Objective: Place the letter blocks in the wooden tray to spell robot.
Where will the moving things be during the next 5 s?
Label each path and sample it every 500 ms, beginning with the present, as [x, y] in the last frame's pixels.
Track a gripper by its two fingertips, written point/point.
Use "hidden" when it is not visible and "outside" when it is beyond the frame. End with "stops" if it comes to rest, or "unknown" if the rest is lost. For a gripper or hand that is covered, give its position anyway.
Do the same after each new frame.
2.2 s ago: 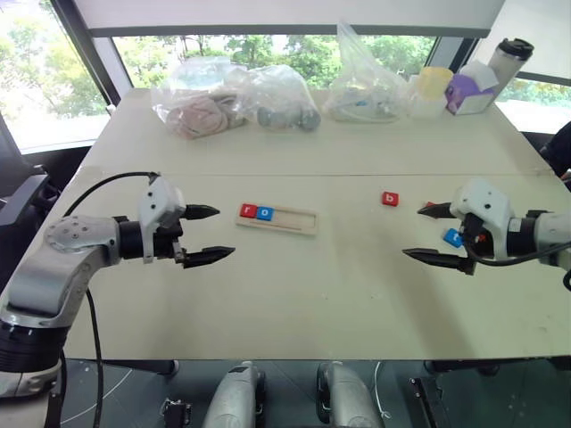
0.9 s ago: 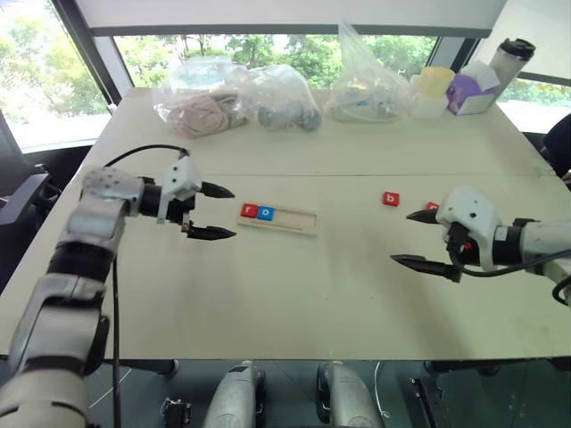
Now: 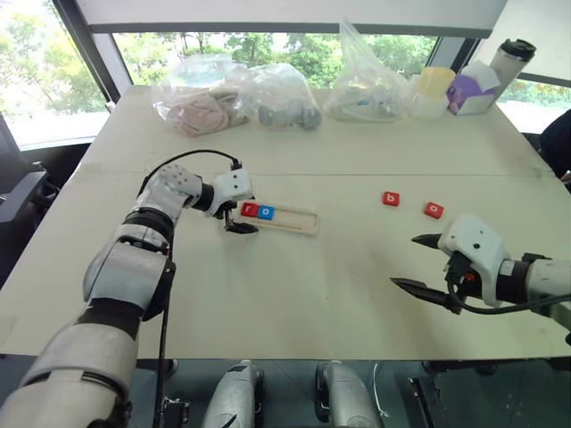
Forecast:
wooden tray: [278, 218] [279, 218] [279, 214] [290, 235] [303, 242] [315, 251] [326, 266] [328, 266] [330, 269] stops
red letter r block: [250, 210] [251, 209] [252, 211] [261, 229] [274, 236] [286, 245] [296, 259] [298, 262] stops
blue letter o block: [266, 212] [267, 212] [268, 211] [277, 230] [291, 236] [303, 246] [314, 260] [316, 261] [317, 264] stops
red letter b block: [391, 199] [390, 200] [388, 200] [392, 201] [403, 206] [409, 209] [411, 209] [410, 208] [407, 207] stops
red letter o block: [434, 210] [432, 210] [430, 211] [434, 213] [445, 218] hidden hidden hidden [450, 219] stops
left gripper: [254, 198]/[259, 230] [254, 197]/[261, 228] [255, 204]/[260, 227] [266, 222]/[265, 245] [280, 228]/[280, 253] [291, 237]/[292, 264] [301, 251]/[302, 278] [303, 254]/[306, 281] [304, 255]/[306, 283] [302, 248]/[303, 283] [289, 235]/[291, 276]
right gripper: [410, 239]/[390, 278] [413, 242]/[391, 281] [422, 244]/[398, 284] [414, 239]/[390, 278] [406, 238]/[384, 278] [402, 237]/[381, 277] [401, 236]/[379, 276] [401, 235]/[379, 276] [400, 236]/[378, 276] [397, 237]/[376, 276] [394, 233]/[373, 272]

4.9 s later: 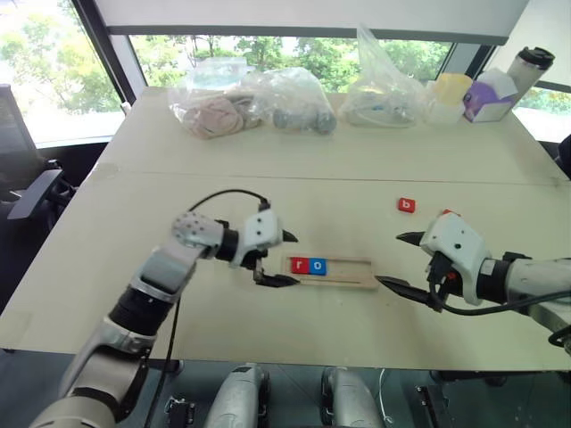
wooden tray: [329, 272] [329, 271] [325, 270] [317, 269] stops
red letter r block: [300, 265] [300, 265] [294, 265] [287, 264] stops
blue letter o block: [318, 266] [318, 266] [312, 265] [305, 264] stops
red letter b block: [406, 205] [406, 205] [400, 202] [390, 199] [388, 199] [391, 199] [408, 202] [400, 243] [401, 267] [403, 274] [404, 277]
red letter o block: [450, 217] hidden hidden hidden hidden [432, 209] hidden [433, 210] stops
left gripper: [299, 241]/[301, 282] [248, 212]/[252, 254] [252, 206]/[262, 245] [257, 213]/[267, 256] [257, 215]/[266, 259] [257, 215]/[266, 259] [263, 215]/[272, 259] [272, 221]/[278, 264] stops
right gripper: [395, 237]/[375, 276] [391, 218]/[368, 254] [406, 191]/[368, 202] [412, 192]/[377, 197] [404, 194]/[375, 197] [399, 196]/[376, 198] [419, 201]/[400, 202] [412, 242]/[391, 244] [418, 259]/[387, 263] [420, 259]/[396, 278] [417, 257]/[410, 294]

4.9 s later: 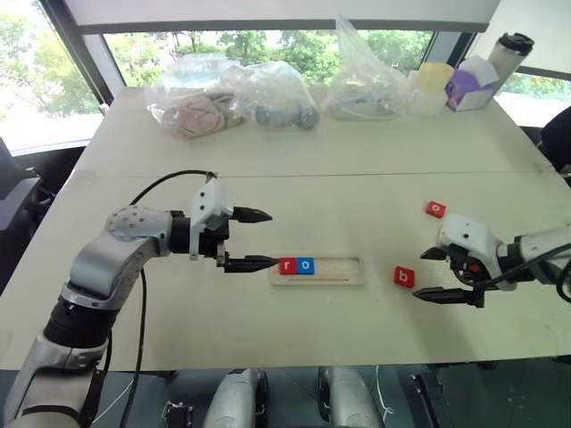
red letter b block: [404, 276] [405, 277] [406, 277] [393, 262] [335, 263] [323, 259] [324, 262] [323, 263] stops
left gripper: [273, 218]/[280, 260] [263, 231]/[267, 276] [257, 244]/[254, 291] [255, 243]/[251, 292] [257, 241]/[254, 289] [256, 242]/[256, 291] [257, 241]/[257, 289] [257, 240]/[258, 288] [258, 239]/[259, 288] [268, 236]/[270, 284] [270, 238]/[271, 286]
right gripper: [419, 257]/[411, 293] [409, 260]/[405, 297] [405, 265]/[402, 289] [392, 252]/[388, 271] [332, 252]/[334, 274] [320, 249]/[320, 269] [321, 250]/[323, 273] [320, 241]/[323, 271] [336, 199]/[332, 234] [427, 182]/[396, 197] [449, 199]/[414, 206]

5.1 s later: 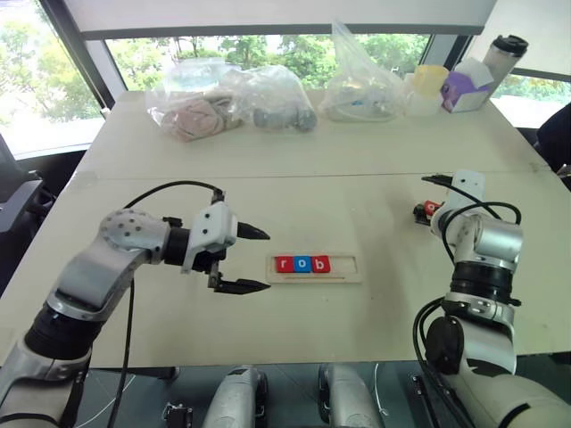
red letter o block: [431, 209] hidden [422, 206] [401, 258] [400, 266] [398, 271] [403, 273] [406, 275] [404, 274] [401, 275] [352, 256]
blue letter t block: hidden hidden hidden [454, 235] [454, 236] [455, 236] hidden [467, 241] [466, 240] [463, 239] hidden
left gripper: [270, 238]/[271, 286] [283, 222]/[284, 272] [277, 224]/[279, 272] [277, 224]/[278, 272] [277, 225]/[278, 273] [276, 227]/[278, 275] [274, 229]/[275, 277] [270, 233]/[271, 281] stops
right gripper: [449, 204]/[415, 210] [440, 204]/[420, 204] [433, 205]/[412, 208] [412, 257]/[390, 259] [416, 262]/[388, 266] [413, 255]/[381, 271] [403, 249]/[385, 281] [403, 258]/[401, 296] [403, 260]/[400, 293] [401, 265]/[398, 284] [351, 245]/[351, 266]

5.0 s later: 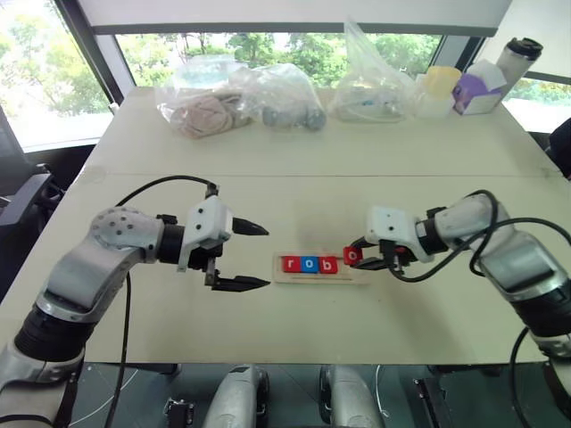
red letter o block: [352, 256] [346, 259] [346, 262] [346, 262] [346, 261] [344, 263] stops
right gripper: [351, 245]/[351, 266] [344, 249]/[345, 269] [344, 252]/[344, 274] [345, 243]/[346, 275] [353, 215]/[347, 251] [354, 212]/[346, 246] [362, 218]/[354, 254] [364, 223]/[357, 259] [355, 229]/[350, 265] [354, 229]/[349, 266] [360, 227]/[353, 264]

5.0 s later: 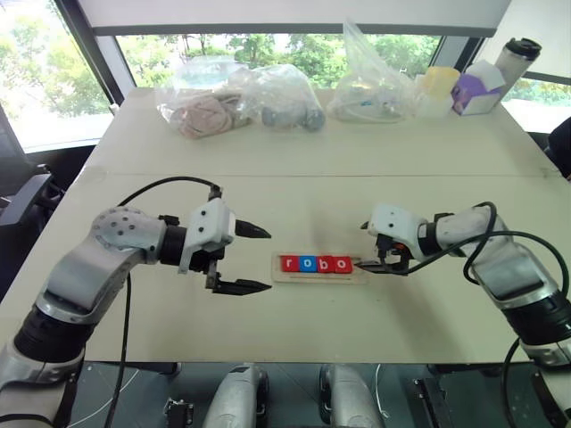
red letter r block: [289, 264] [289, 264] [289, 264] [286, 263] [282, 263] [282, 263] [281, 263] [278, 263] stops
blue letter o block: [307, 264] [307, 264] [307, 264] [304, 264] [300, 263] [300, 264] [299, 264] [296, 263] stops
red letter b block: [326, 264] [326, 264] [325, 264] [321, 264] [317, 264] [317, 264] [316, 264] [313, 263] stops
red letter o block: [343, 265] [343, 265] [342, 265] [338, 265] [334, 265] [334, 265] [333, 265] [330, 264] stops
left gripper: [272, 236]/[272, 286] [271, 235]/[272, 285] [271, 235]/[272, 285] [272, 235]/[272, 285] [272, 236]/[273, 286] [272, 237]/[272, 287] [274, 238]/[274, 289] [277, 239]/[278, 290] [279, 241]/[281, 292] [281, 238]/[283, 289] [283, 238]/[285, 289]
right gripper: [360, 227]/[353, 264] [354, 228]/[349, 266] [359, 230]/[353, 266] [352, 231]/[347, 267] [365, 217]/[358, 254] [437, 197]/[412, 222] [475, 200]/[442, 211] [470, 217]/[444, 219] [466, 235]/[446, 227] [452, 229]/[417, 223] [468, 225]/[431, 223]

